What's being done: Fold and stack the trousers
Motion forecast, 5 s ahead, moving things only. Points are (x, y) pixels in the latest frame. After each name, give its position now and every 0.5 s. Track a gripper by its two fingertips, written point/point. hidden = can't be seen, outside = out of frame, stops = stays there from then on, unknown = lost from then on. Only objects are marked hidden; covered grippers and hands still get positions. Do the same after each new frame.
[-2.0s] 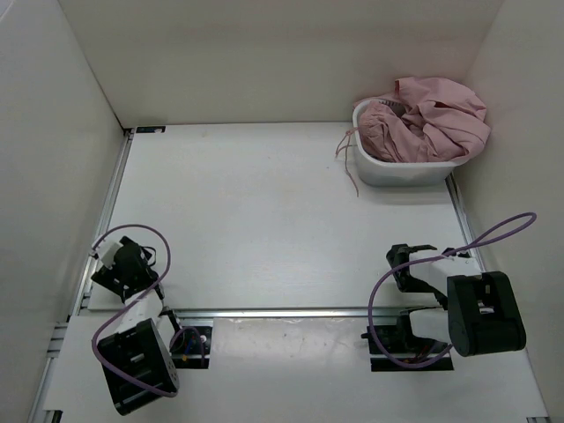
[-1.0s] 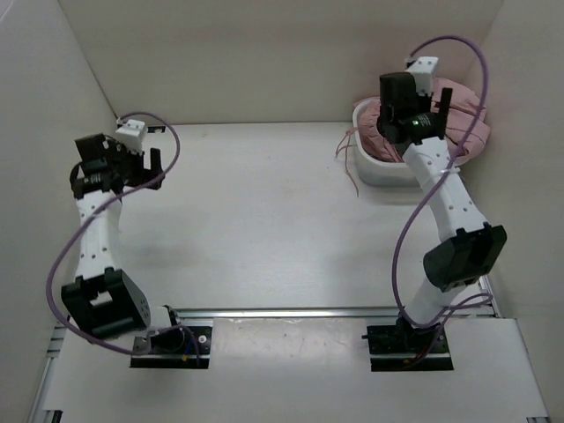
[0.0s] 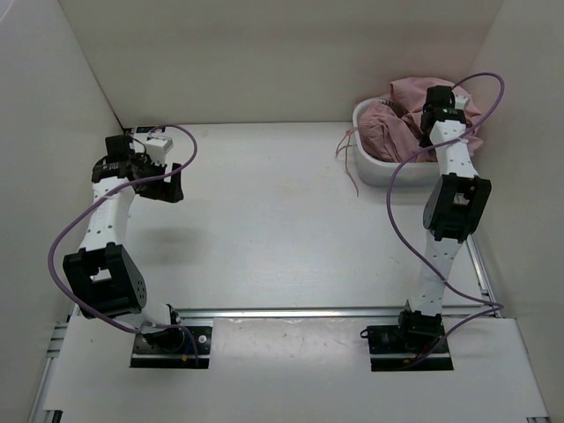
pink trousers: (420, 123) (420, 122) (396, 117) (301, 108) (284, 197) (285, 208) (276, 201) (243, 166) (253, 197) (287, 218) (289, 219)
robot's left gripper: (158, 191)/(183, 196) (155, 191)/(181, 196) (152, 187)/(178, 192) (123, 153)/(154, 155) (134, 159)/(163, 163) (197, 199)/(217, 213) (199, 204)/(199, 204) (85, 212)/(85, 212) (93, 212)/(93, 212) (89, 201)/(105, 201) (89, 234)/(117, 233)
robot's right gripper: (434, 150)/(448, 154) (449, 144)/(449, 144) (422, 62)/(422, 62) outside (311, 111)/(339, 112) (330, 227)/(359, 222) (338, 240)/(338, 240) (306, 121)/(306, 121) (355, 143)/(355, 143) (319, 129)/(349, 121) (363, 205)/(394, 207)

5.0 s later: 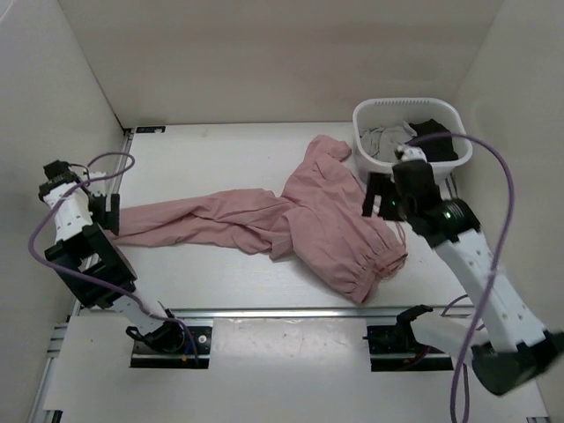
pink trousers: (289, 219) (286, 219) (288, 222) (292, 225) (294, 230) (294, 233) (294, 233) (285, 231) stops
robot's left gripper: (89, 234)/(118, 233) (97, 236)/(123, 231) (114, 235)/(115, 235) (80, 216)/(101, 217) (114, 239)/(135, 238) (115, 242)/(133, 241) (129, 246)/(129, 246) (119, 189)/(119, 189) (110, 207)/(134, 200) (104, 250)/(130, 242) (120, 236)/(120, 236)
robot's right gripper: (363, 205)/(394, 207) (348, 277)/(376, 281) (356, 270)/(357, 270) (405, 218)/(407, 218) (403, 250)/(404, 250) (404, 249)/(405, 249) (404, 249)/(405, 249) (402, 252)/(403, 252) (402, 243)/(434, 256) (398, 271)/(422, 295) (408, 283)/(408, 284)

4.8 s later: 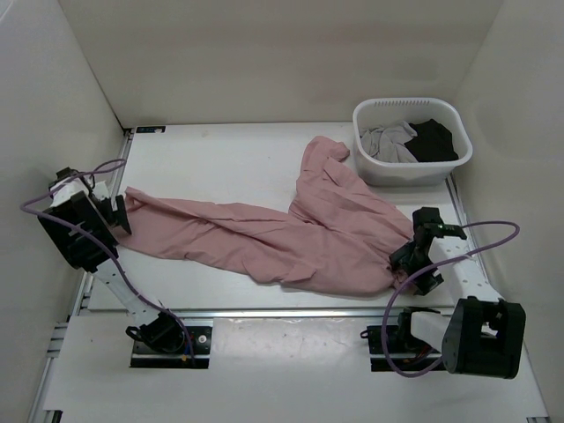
pink trousers: (286, 234) (289, 234) (296, 246) (296, 247) (270, 244) (251, 242) (242, 241) (242, 241) (237, 240) stops
robot's left gripper: (105, 241)/(130, 232) (108, 246)/(108, 246) (78, 251)/(108, 249) (104, 207)/(131, 207) (126, 212)/(149, 212) (128, 185)/(152, 186) (188, 156)/(209, 165) (194, 187)/(195, 187) (166, 164)/(166, 165) (142, 191)/(142, 191) (144, 188)/(144, 188)
robot's right gripper: (397, 271)/(416, 292) (425, 255)/(425, 255) (428, 247)/(450, 276) (328, 166)/(358, 165) (314, 186)/(314, 186) (256, 201)/(277, 181) (359, 217)/(390, 223) (367, 228)/(390, 241) (374, 234)/(374, 234) (385, 233)/(406, 250) (352, 210)/(364, 218)

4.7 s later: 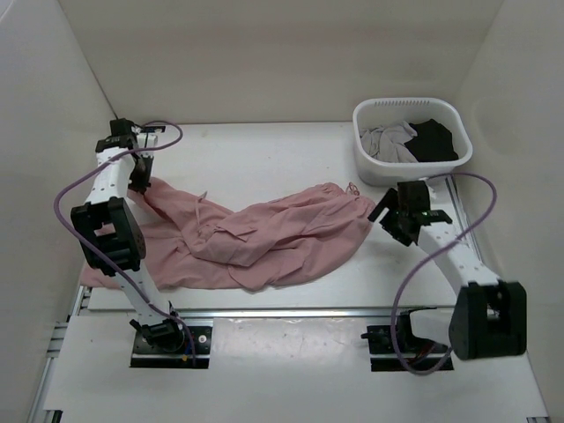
pink trousers: (231, 240) (237, 242) (244, 244) (248, 246) (248, 246) (243, 244) (247, 231) (247, 252) (247, 256) (248, 262) (251, 263)
robot's left gripper: (144, 192)/(144, 192) (141, 188)/(142, 188) (134, 201)/(134, 201) (140, 204)/(140, 204) (130, 202)/(131, 202) (106, 190)/(106, 190) (97, 189)/(98, 189) (109, 266)/(109, 266) (100, 251)/(101, 251) (89, 266)/(90, 266) (96, 291)/(114, 290)
robot's right gripper: (372, 219)/(394, 235) (361, 218)/(361, 218) (401, 254)/(422, 277) (357, 178)/(382, 189) (328, 205)/(353, 214) (345, 217)/(345, 217) (386, 202)/(386, 202) (380, 258)/(407, 272) (381, 245)/(402, 256) (394, 241)/(394, 241) (388, 268)/(409, 291)

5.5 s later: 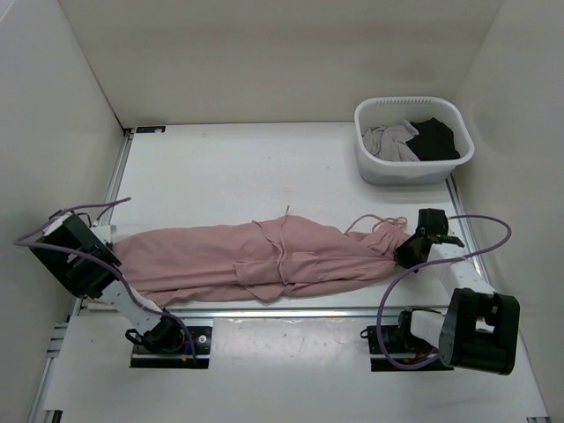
pink trousers: (252, 262) (262, 233) (264, 226) (263, 226) (259, 227) (264, 243) (269, 250) stops
robot's left gripper: (110, 284)/(110, 284) (122, 209)/(125, 209) (106, 237)/(130, 233) (131, 231)/(133, 231) (108, 196)/(108, 196) (117, 268)/(117, 268) (117, 279)/(122, 279) (118, 279)/(122, 278) (118, 274)/(122, 274) (119, 274)/(123, 274) (114, 265)/(114, 265)
robot's right gripper: (398, 260)/(398, 260) (413, 221)/(413, 221) (415, 224)/(415, 224) (414, 227)/(414, 227) (409, 232)/(409, 232) (417, 243)/(417, 243) (412, 221)/(439, 240) (307, 236)/(330, 220) (293, 252)/(309, 230) (296, 266)/(308, 246) (303, 248)/(303, 248)

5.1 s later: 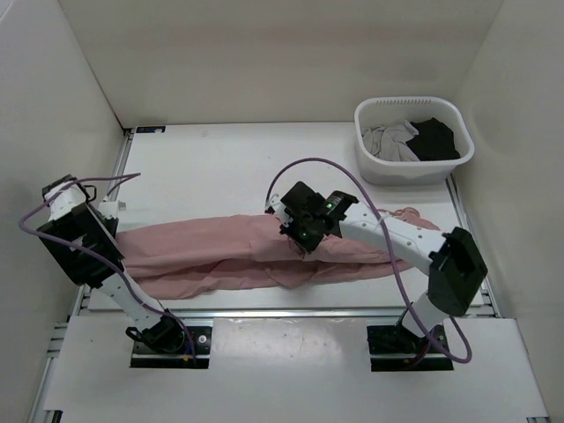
pink trousers: (271, 252) (273, 256) (272, 256) (271, 249) (282, 215) (282, 215) (286, 218) (291, 225) (273, 226) (256, 227) (256, 227)
robot's left gripper: (112, 264)/(112, 264) (102, 287)/(129, 286) (119, 233)/(144, 240) (154, 245)/(173, 258) (157, 202)/(179, 213) (158, 204)/(180, 214) (157, 208)/(179, 218) (153, 197)/(177, 207) (153, 230)/(176, 235) (156, 232)/(179, 237) (152, 212)/(175, 218)
robot's right gripper: (302, 249)/(302, 249) (316, 281)/(331, 262) (363, 234)/(363, 234) (383, 244)/(383, 244) (375, 201)/(399, 214) (407, 216)/(421, 241) (421, 229)/(421, 232) (444, 227)/(444, 227) (340, 178)/(340, 178) (260, 217)/(277, 208) (287, 194)/(288, 194)

